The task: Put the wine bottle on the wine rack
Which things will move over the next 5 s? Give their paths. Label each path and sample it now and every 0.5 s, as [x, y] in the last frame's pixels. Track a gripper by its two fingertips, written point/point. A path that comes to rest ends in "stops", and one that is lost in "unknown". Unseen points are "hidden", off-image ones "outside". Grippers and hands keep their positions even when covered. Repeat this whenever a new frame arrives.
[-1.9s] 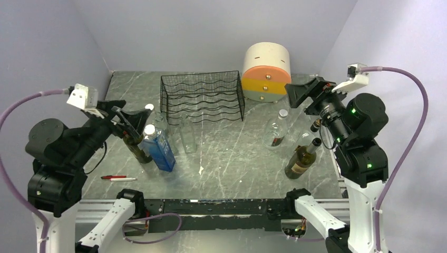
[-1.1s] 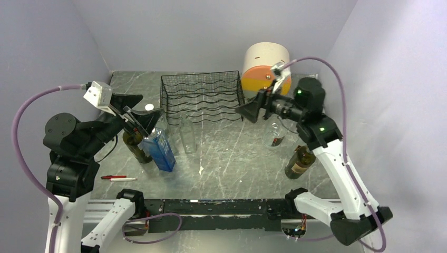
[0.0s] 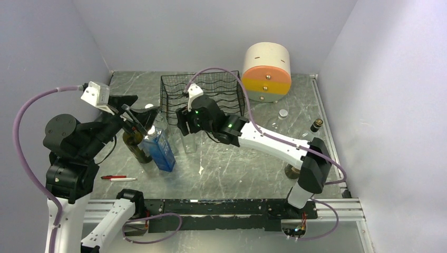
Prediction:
clear glass bottle: [187, 136] [186, 136] [202, 132] [223, 128] [232, 128] [230, 128] [227, 126] [225, 122] [227, 116] [229, 111] [231, 106]
robot's left gripper: [138, 96]/[159, 105] [137, 101]/[159, 110] [138, 101]/[159, 111] [163, 91]/[177, 103] [213, 109]/[222, 126] [222, 118]/[227, 137] [225, 116]/[232, 136] [217, 116]/[225, 136] [223, 113]/[229, 132] [226, 112]/[230, 127] [222, 92]/[225, 108]
robot's right gripper: [178, 125]/[190, 118] [176, 122]/[183, 118] [180, 121]/[186, 117] [213, 105]/[220, 103] [236, 108]/[243, 107] [236, 112]/[243, 111] [238, 106]/[244, 105] [234, 108]/[241, 106] [244, 106]/[250, 104] [244, 111]/[260, 105] [256, 110]/[275, 101]

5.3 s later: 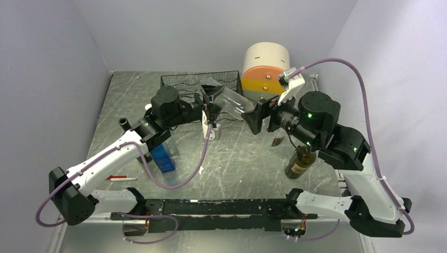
clear glass bottle: [232, 103] [231, 104] [230, 106] [233, 111] [236, 117] [238, 129] [235, 132] [234, 131] [233, 123] [231, 114] [231, 106]
robot's left gripper: [225, 89]/[226, 103] [230, 95]/[228, 107] [230, 95]/[227, 107] [219, 85]/[222, 108] [187, 77]/[208, 96] [182, 92]/[203, 99] [177, 105]/[200, 108] [185, 100]/[208, 103] [190, 100]/[211, 105] stops
robot's right gripper: [243, 113]/[263, 104] [231, 121]/[249, 112] [228, 123]/[240, 118] [237, 118]/[251, 114] [236, 121]/[249, 118] [235, 143]/[247, 139] [233, 147]/[245, 144] [231, 149]/[243, 146] [230, 138]/[241, 137] [226, 124]/[236, 123] [222, 114]/[233, 113]

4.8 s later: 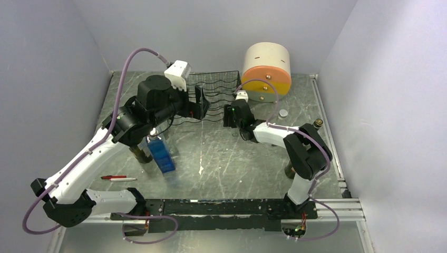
robot's left gripper: [188, 97]/[210, 104] [191, 101]/[211, 111] [192, 101]/[212, 112] [192, 101]/[212, 112] [193, 101]/[212, 112] [192, 100]/[212, 111] [191, 99]/[211, 109] [168, 80]/[193, 90] [136, 74]/[164, 81] [130, 72]/[160, 79] [130, 72]/[160, 79]
robot's right gripper: [225, 118]/[235, 117] [223, 115]/[234, 114] [221, 114]/[237, 112] [226, 109]/[242, 109] [234, 122]/[246, 121] [236, 126]/[241, 125] [232, 122]/[244, 120] [214, 121]/[226, 116] [170, 144]/[181, 130] [151, 148]/[161, 128] [148, 153]/[153, 132]

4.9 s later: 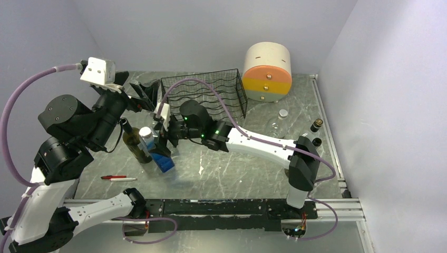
blue square bottle: [157, 151] [158, 150] [158, 150] [158, 150] [169, 152] [193, 145] [220, 136] [227, 132] [227, 132] [230, 127] [229, 121]
robot's left gripper: [130, 72]/[160, 79] [130, 71]/[160, 79] [119, 70]/[150, 77] [112, 73]/[144, 78] [113, 75]/[145, 81] [142, 82]/[170, 92] [190, 109]/[208, 123] [215, 124]/[226, 142] [224, 124]/[232, 141] [229, 125]/[233, 140] [228, 111]/[230, 127]
robot's right gripper: [148, 152]/[153, 131] [147, 146]/[157, 127] [146, 142]/[163, 129] [144, 141]/[160, 132] [153, 144]/[166, 135] [193, 134]/[206, 127] [221, 119]/[234, 117] [226, 117]/[239, 115] [229, 116]/[242, 114] [233, 114]/[250, 113] [255, 110]/[273, 107]

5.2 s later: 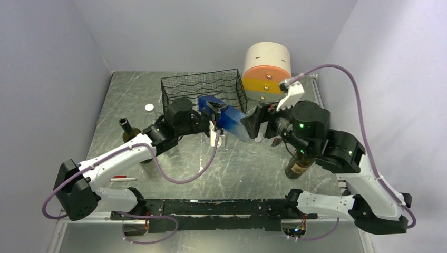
blue square bottle: [228, 119] [226, 117] [226, 117] [233, 117] [238, 121] [234, 130] [227, 138] [225, 133] [221, 125] [217, 114] [214, 108]
robot's left gripper: [228, 107]/[227, 122] [232, 110]/[227, 122] [232, 110]/[227, 121] [229, 101]/[226, 120] [216, 101]/[223, 124] [197, 96]/[216, 112] [194, 95]/[214, 109] [192, 93]/[213, 107] stops
robot's right gripper: [243, 119]/[263, 113] [229, 138]/[248, 131] [230, 141]/[244, 136] [236, 137]/[250, 133] [241, 140]/[255, 137] [237, 154]/[250, 149] [230, 155]/[242, 151] [226, 150]/[239, 147] [220, 144]/[232, 141] [212, 131]/[224, 130] [210, 123]/[222, 123]

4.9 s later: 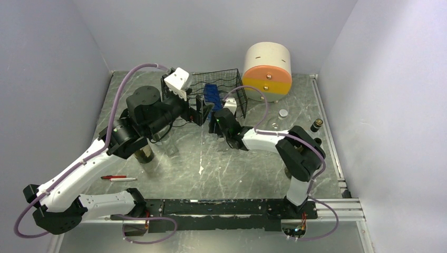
clear glass bottle: [168, 137] [168, 137] [168, 137] [168, 137] [168, 137] [168, 137] [168, 138] [173, 139] [194, 143] [211, 146] [217, 146]
robot's left gripper: [193, 90]/[213, 104] [193, 91]/[214, 104] [191, 92]/[211, 106] [185, 91]/[206, 104] [159, 89]/[182, 99] [142, 85]/[168, 92] [140, 86]/[165, 93] [139, 91]/[165, 97] [156, 105]/[179, 112] [187, 133]/[203, 146] [205, 138]/[216, 156]
robot's right gripper: [210, 124]/[222, 124] [210, 122]/[221, 122] [208, 109]/[224, 110] [212, 117]/[226, 116] [185, 133]/[200, 127] [159, 127]/[172, 117] [156, 126]/[165, 119] [159, 123]/[163, 119] [186, 119]/[191, 116] [210, 127]/[215, 125] [212, 122]/[218, 119]

